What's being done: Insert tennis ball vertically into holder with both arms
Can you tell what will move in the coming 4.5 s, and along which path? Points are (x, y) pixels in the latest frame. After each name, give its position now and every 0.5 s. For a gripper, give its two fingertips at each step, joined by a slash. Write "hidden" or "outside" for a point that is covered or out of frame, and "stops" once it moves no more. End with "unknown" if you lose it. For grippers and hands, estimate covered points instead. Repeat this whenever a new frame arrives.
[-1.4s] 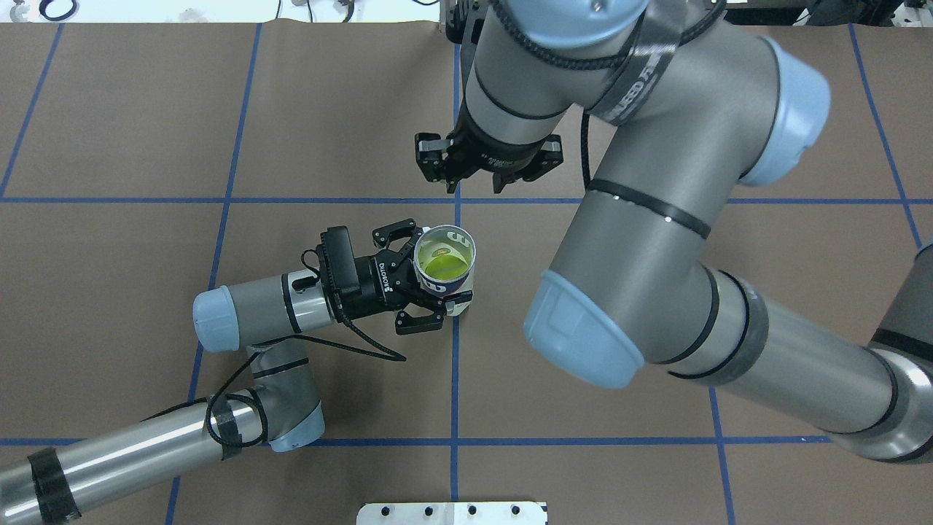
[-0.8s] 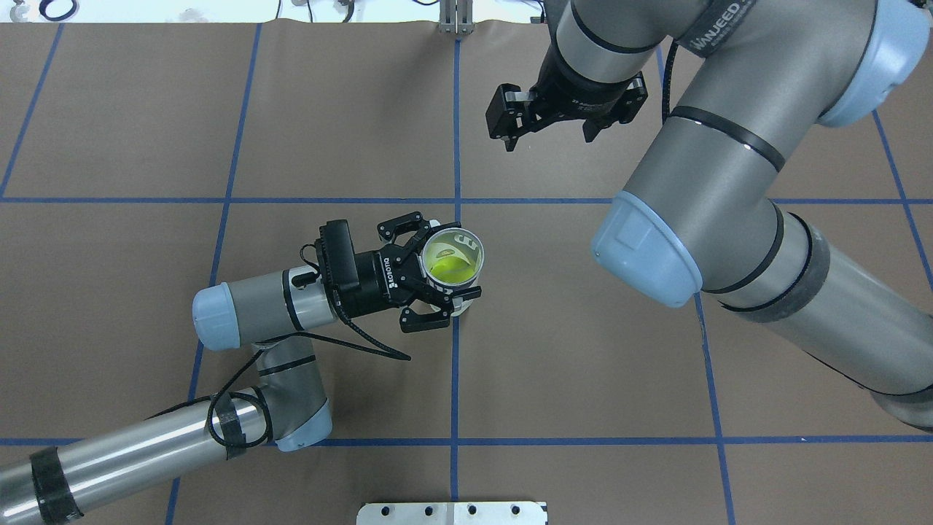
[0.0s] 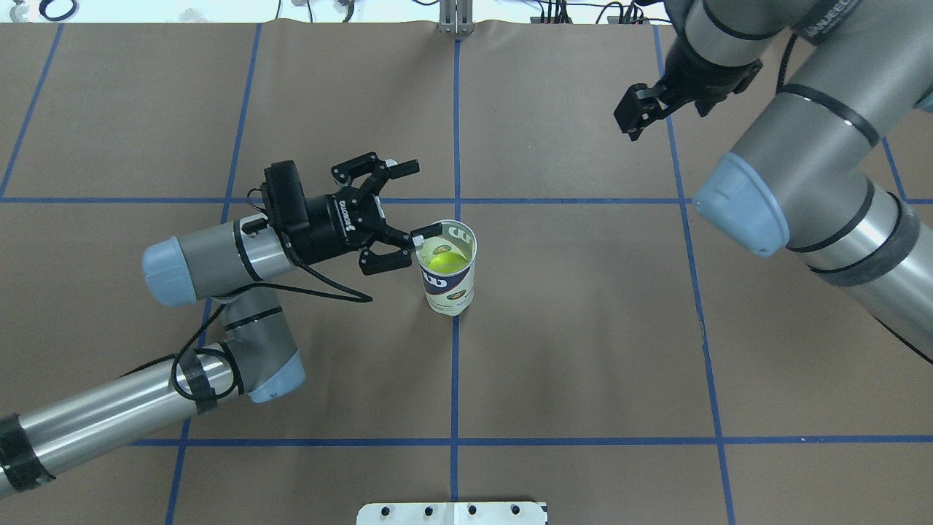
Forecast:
robot's left gripper: (420, 167)/(443, 225) (323, 111)/(351, 162) (185, 80)/(221, 123) (16, 61)/(56, 97) outside outside outside outside outside outside
robot's right gripper: (630, 135)/(693, 113) (747, 139)/(806, 115) (881, 167)/outside outside outside outside outside outside outside outside

